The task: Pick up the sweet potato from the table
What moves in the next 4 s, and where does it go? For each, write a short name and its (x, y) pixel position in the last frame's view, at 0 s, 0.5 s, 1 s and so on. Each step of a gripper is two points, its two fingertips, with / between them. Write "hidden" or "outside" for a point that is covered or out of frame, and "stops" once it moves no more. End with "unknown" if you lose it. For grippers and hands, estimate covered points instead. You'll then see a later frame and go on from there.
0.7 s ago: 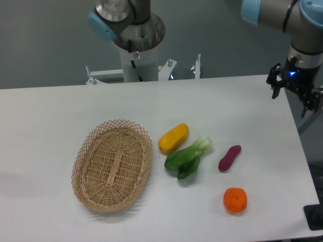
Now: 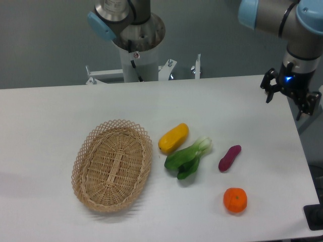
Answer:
purple sweet potato: (230, 158) (230, 158) (230, 158) (230, 158) (229, 158) (233, 159) (244, 160) (236, 153) (231, 154)
gripper: (298, 116)/(271, 101) (275, 136)/(247, 123) (257, 152)/(231, 140) (246, 157)/(222, 144) (239, 162)/(219, 151) (234, 161)/(228, 157) (251, 162)/(246, 159) (241, 152)/(235, 148) (237, 155)/(230, 153)

